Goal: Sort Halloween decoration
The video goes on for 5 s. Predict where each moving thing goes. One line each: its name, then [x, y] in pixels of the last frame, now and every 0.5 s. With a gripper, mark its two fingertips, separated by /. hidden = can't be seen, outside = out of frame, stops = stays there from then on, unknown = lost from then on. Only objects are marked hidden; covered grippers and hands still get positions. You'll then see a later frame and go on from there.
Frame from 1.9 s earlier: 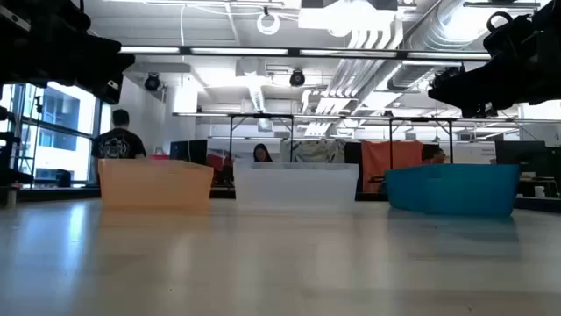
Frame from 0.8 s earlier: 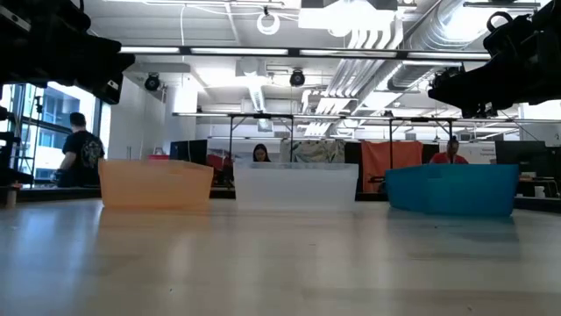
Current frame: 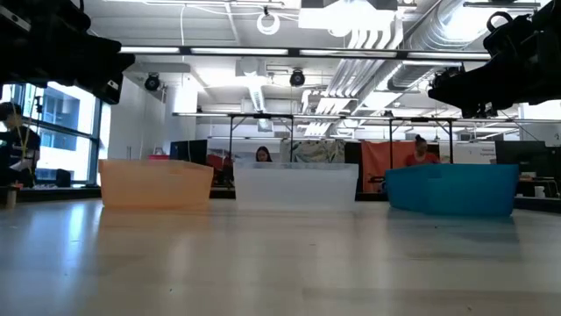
robot's left gripper: [133, 61]/[121, 51] [133, 61]/[121, 51] [133, 61]/[121, 51] [133, 61]/[121, 51] [133, 61]/[121, 51] [133, 61]/[121, 51] [132, 26]/[120, 12] [142, 17]/[135, 1] [155, 40]/[150, 26] [161, 56]/[157, 42] [161, 56]/[157, 42]
robot's right gripper: [438, 88]/[429, 96] [437, 88]/[429, 96] [437, 88]/[429, 96] [437, 28]/[429, 48] [436, 50]/[433, 68] [400, 0]/[395, 21] outside outside outside outside outside

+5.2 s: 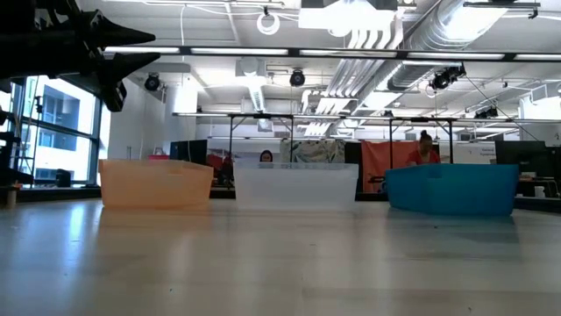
robot's left gripper: [161, 56]/[157, 42] [161, 56]/[157, 42] [162, 57]/[159, 44] [163, 55]/[160, 42] outside outside outside outside stops
robot's right gripper: outside outside outside [428, 13]/[428, 13] outside outside [294, 75]/[294, 75] [293, 167]/[293, 167] [300, 194]/[300, 194] [291, 188]/[307, 194] [290, 117]/[306, 131]

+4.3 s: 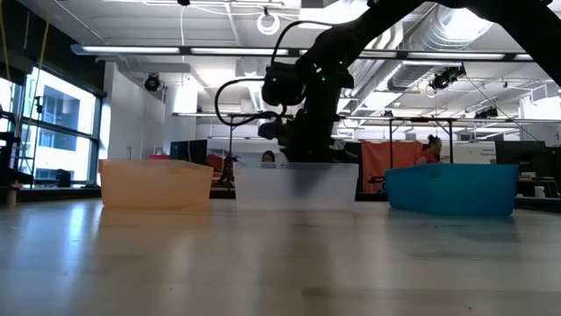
robot's left gripper: outside outside outside outside outside outside outside outside outside [219, 5]/[219, 5] outside
robot's right gripper: [297, 194]/[304, 196] [287, 158]/[306, 169] [317, 67]/[330, 80] [356, 73]/[372, 85] [358, 79]/[374, 89] [359, 79]/[374, 89] [359, 79]/[374, 89] [359, 80]/[374, 89] [359, 80]/[374, 88] [354, 76]/[368, 86] outside/[318, 23]

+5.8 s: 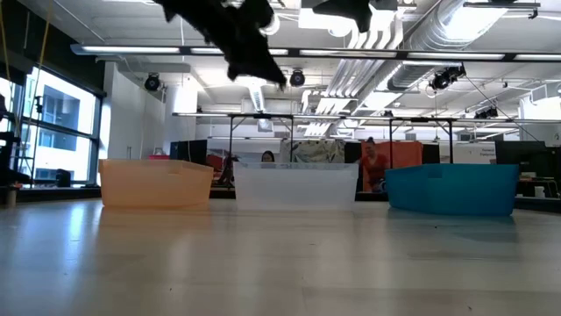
robot's left gripper: [286, 90]/[286, 90] [284, 180]/[284, 180] [281, 192]/[281, 192] [278, 173]/[284, 173] [261, 61]/[267, 50] [227, 18]/[230, 4] [224, 22]/[227, 11] [224, 26]/[228, 15] stops
robot's right gripper: outside/[314, 12] outside/[317, 20] outside/[316, 18] outside/[316, 17] outside/[334, 19] [306, 63]/[319, 81] [301, 158]/[320, 164] [294, 190]/[314, 196] [301, 197]/[313, 201] [306, 200]/[307, 201] [308, 168]/[308, 168]

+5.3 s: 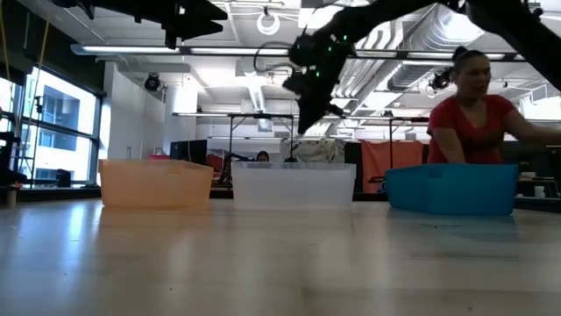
robot's left gripper: [224, 27]/[228, 16] [227, 23]/[228, 11] [228, 14]/[228, 1] [228, 15]/[228, 1] [228, 20]/[228, 7] [228, 20]/[228, 7] stops
robot's right gripper: [301, 131]/[301, 131] [313, 90]/[313, 90] [311, 37]/[311, 37] [318, 133]/[318, 133] [314, 186]/[314, 186] [314, 185]/[316, 187] [322, 111]/[322, 124] [514, 42]/[520, 76] outside outside outside

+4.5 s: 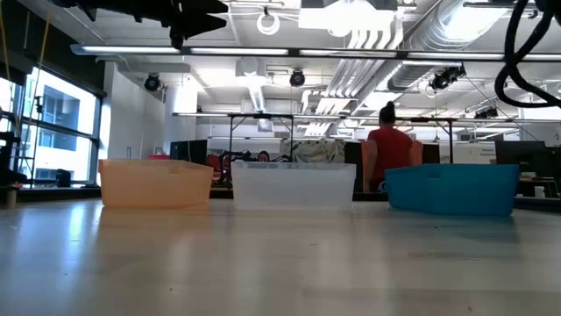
robot's left gripper: [227, 23]/[228, 11] [227, 23]/[228, 11] [227, 24]/[228, 11] [227, 23]/[228, 11] [227, 24]/[228, 12] [229, 10]/outside [229, 12]/outside [227, 22]/[227, 8] [227, 25]/[227, 12] stops
robot's right gripper: outside outside outside outside [358, 33]/[358, 33] [322, 18]/[322, 18] [302, 81]/[302, 81] [312, 175]/[312, 175] [311, 187]/[313, 188] [305, 148]/[315, 157] [301, 17]/[304, 36]

